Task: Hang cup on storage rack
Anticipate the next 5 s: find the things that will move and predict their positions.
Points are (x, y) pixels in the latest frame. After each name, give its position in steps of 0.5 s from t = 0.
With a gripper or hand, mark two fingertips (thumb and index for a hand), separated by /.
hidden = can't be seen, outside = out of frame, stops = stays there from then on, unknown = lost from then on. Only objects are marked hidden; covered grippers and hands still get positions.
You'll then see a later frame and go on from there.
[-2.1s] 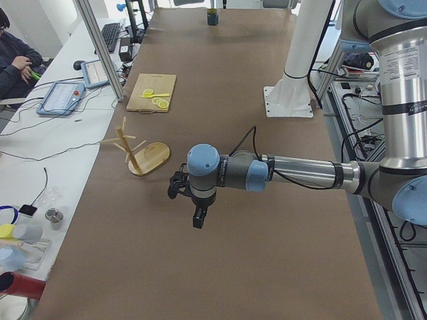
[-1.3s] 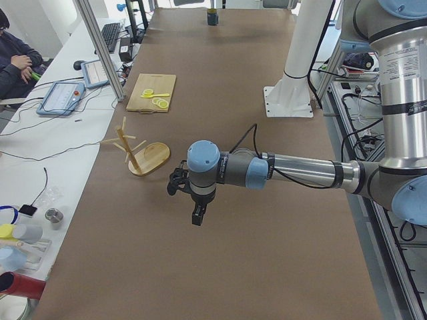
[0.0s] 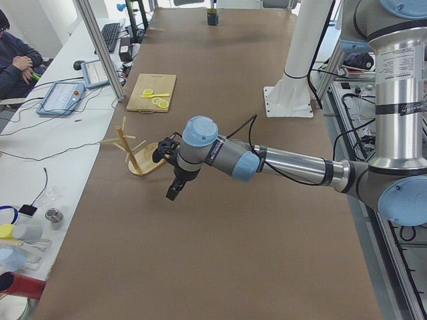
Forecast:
dark teal cup with yellow inside: (212, 17) (212, 17) (212, 17) (212, 17) (212, 17) (212, 17) (212, 17) (212, 17) (210, 17) (206, 15) (202, 13)
hand on the left: (29, 59)/(32, 64) (30, 59)/(33, 64) (30, 59)/(33, 65) (31, 59)/(34, 65) (31, 59)/(34, 65) (30, 59)/(34, 65) (30, 59)/(33, 65) (33, 65)/(38, 71) (34, 67)/(39, 72) (31, 62)/(35, 67) (27, 57)/(31, 62)
hand on the right: (32, 71)/(29, 83) (33, 72)/(29, 83) (33, 72)/(30, 83) (33, 72)/(30, 83) (34, 72)/(31, 83) (34, 71)/(32, 82) (35, 70)/(33, 81) (32, 67)/(30, 76) (31, 67)/(29, 74) (33, 69)/(30, 78) (34, 71)/(31, 83)
robot's right gripper: (215, 4)/outside (216, 4)/outside (215, 9)/(213, 3) (215, 13)/(214, 7) (213, 15)/(212, 10) (211, 15)/(211, 11) (211, 14)/(210, 12) (211, 15)/(210, 12) (211, 15)/(211, 13) (209, 14)/(209, 13) (202, 11)/(202, 11)

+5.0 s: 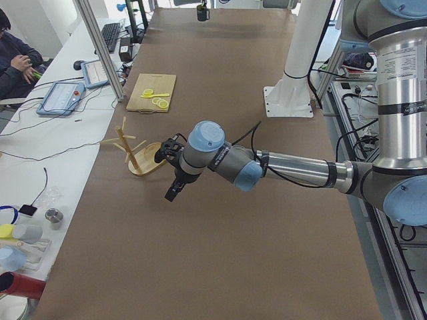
dark teal cup with yellow inside: (202, 13) (198, 18) (194, 23) (192, 31) (200, 48) (208, 65) (213, 80) (215, 91) (215, 93) stops
robot's right gripper: (202, 11)/(202, 10) (197, 7)/(197, 7) (191, 14)/(191, 14) (188, 27)/(188, 27) (192, 44)/(192, 44) (203, 61)/(203, 61) (206, 79)/(206, 79) (210, 88)/(211, 87) (209, 91)/(211, 91) (199, 86)/(207, 83) (192, 67)/(203, 60)

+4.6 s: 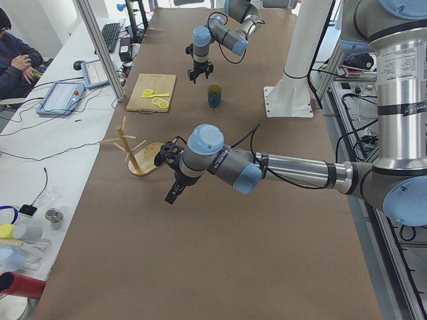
robot's left gripper: (170, 200)/(184, 181) (169, 188)/(184, 170) (178, 158)/(193, 142) (183, 144)/(197, 130) (188, 133)/(201, 121) (196, 124)/(208, 113) (203, 116)/(214, 106) (207, 113)/(216, 104) (207, 109)/(215, 102) stops
robot's right gripper: (196, 83)/(206, 79) (192, 63)/(202, 56) (190, 41)/(196, 33) (191, 23)/(194, 15) (198, 8)/(198, 1) outside stops

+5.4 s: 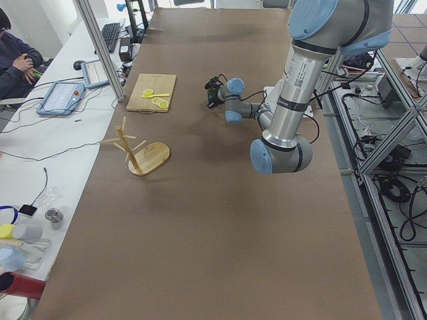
dark teal cup with yellow inside: (214, 96) (214, 96) (212, 94) (209, 91) (200, 87) (188, 85) (173, 85) (159, 88) (148, 96) (137, 103) (135, 103)
hand on the left: (27, 54)/(33, 63) (29, 56)/(33, 63) (28, 57)/(32, 63) (28, 57)/(31, 63) (28, 57)/(31, 63) (28, 57)/(31, 63) (28, 57)/(31, 63) (29, 57)/(33, 63) (32, 59)/(36, 65) stops
robot's left gripper: (208, 106)/(212, 102) (209, 105)/(211, 103) (210, 103)/(210, 103) (205, 100)/(206, 99) (198, 97)/(198, 97) (192, 97)/(192, 97) (183, 100)/(183, 99) (173, 96)/(173, 96) (164, 101)/(163, 100) (151, 106)/(150, 106) (147, 109)/(146, 109)

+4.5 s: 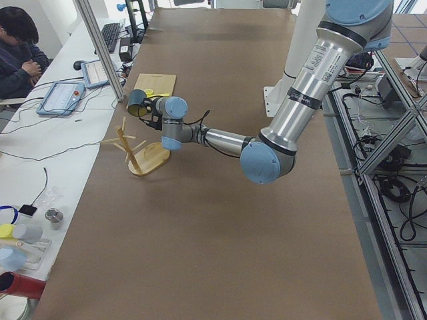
dark teal cup with yellow inside: (137, 103) (135, 103) (133, 104) (130, 104) (127, 102) (123, 106) (120, 112) (122, 115) (124, 119) (124, 121) (123, 122)
robot's left gripper: (152, 106)/(151, 106) (147, 109)/(146, 109) (147, 108)/(146, 108) (145, 103)/(144, 102) (142, 100)/(141, 100) (136, 105)/(135, 105) (135, 112)/(135, 112) (136, 119)/(135, 119) (138, 120)/(137, 120) (139, 120)/(138, 120) (147, 121)/(133, 119)

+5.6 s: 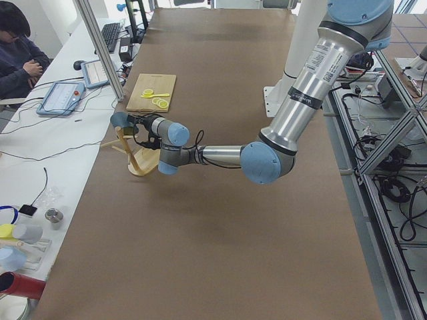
robot's left gripper: (147, 118)/(130, 115) (146, 114)/(128, 111) (160, 108)/(143, 100) (176, 106)/(162, 93) (184, 118)/(178, 99) (181, 144)/(185, 123) (171, 168)/(181, 148) (150, 195)/(165, 180) (141, 220)/(159, 207) (154, 233)/(170, 217) (167, 241)/(180, 221)

